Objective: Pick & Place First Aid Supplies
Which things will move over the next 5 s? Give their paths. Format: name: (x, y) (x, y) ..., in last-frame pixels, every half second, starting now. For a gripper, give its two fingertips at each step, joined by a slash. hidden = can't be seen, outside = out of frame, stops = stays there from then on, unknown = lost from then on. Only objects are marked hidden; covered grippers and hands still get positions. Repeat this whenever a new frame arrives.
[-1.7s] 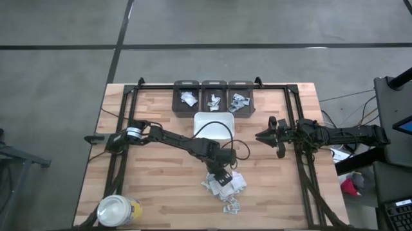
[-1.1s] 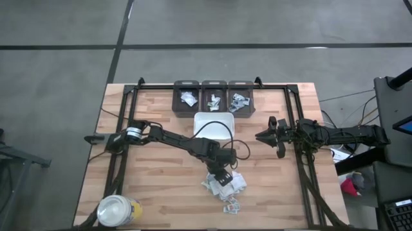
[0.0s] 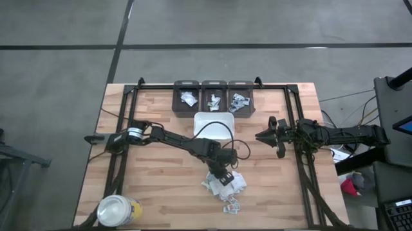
white first aid packet: (229, 178) (230, 178) (230, 176) (229, 175) (228, 173) (229, 165) (224, 146) (214, 114) (200, 86) (185, 77) (183, 87)
robot's left gripper: (222, 178)/(222, 178) (223, 176)/(223, 176) (222, 171)/(222, 171) (222, 169)/(222, 169) (224, 167)/(224, 167) (227, 161)/(227, 161) (221, 139)/(221, 139) (212, 106)/(212, 106) (195, 79)/(195, 79) (180, 70)/(180, 70) (180, 81)/(180, 81)

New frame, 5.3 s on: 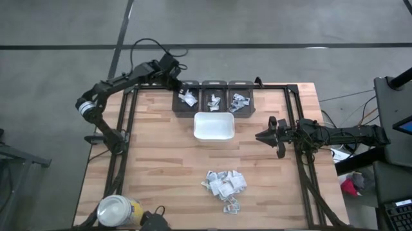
robot's left gripper: (181, 88)/(181, 88) (184, 92)/(184, 92) (187, 95)/(187, 95) (202, 121)/(202, 121) (209, 151)/(209, 151) (210, 172)/(210, 172) (212, 183)/(212, 183) (210, 192)/(212, 193) (209, 189)/(213, 190) stops

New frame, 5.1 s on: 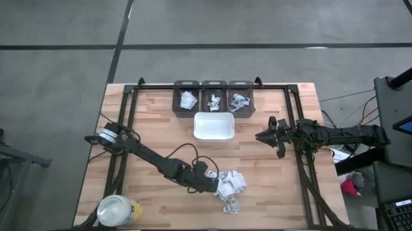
white first aid packet: (218, 187) (220, 187) (220, 187) (221, 187) (222, 188) (218, 188) (211, 186) stops
robot's left gripper: (210, 187)/(214, 188) (212, 188)/(216, 189) (212, 187)/(216, 188) (215, 185)/(216, 186) (216, 185)/(216, 185) (215, 187)/(215, 187) (207, 179)/(207, 179) (205, 178)/(205, 178) (204, 178)/(209, 181) stops

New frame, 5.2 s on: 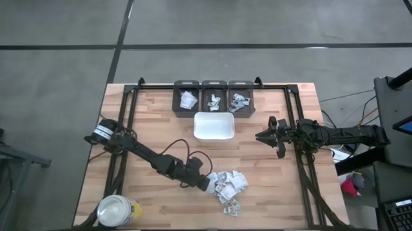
white first aid packet: (209, 186) (209, 187) (209, 187) (209, 187) (209, 187) (209, 188) (210, 188) (219, 163) (187, 100) (186, 90) (188, 97)
robot's left gripper: (204, 180)/(209, 183) (205, 182)/(209, 184) (207, 183)/(208, 183) (207, 183)/(208, 183) (207, 183)/(209, 184) (208, 184)/(209, 185) (210, 183)/(210, 183) (218, 158)/(218, 158) (190, 104)/(190, 104) (185, 85)/(185, 85) (188, 91)/(188, 91)

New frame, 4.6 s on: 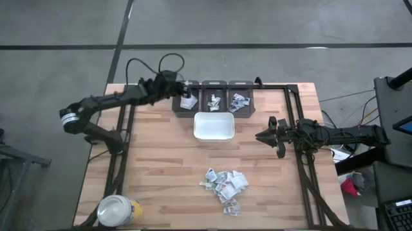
white first aid packet: (186, 88) (189, 99) stops
robot's left gripper: (184, 84)/(184, 84) (189, 92)/(189, 92) (189, 92)/(189, 92) (185, 91)/(189, 91) (184, 84)/(188, 84) (199, 125)/(202, 129) (216, 167)/(218, 173) (227, 174)/(228, 180) (230, 177)/(229, 183) (235, 178)/(233, 185) (235, 179)/(233, 185)

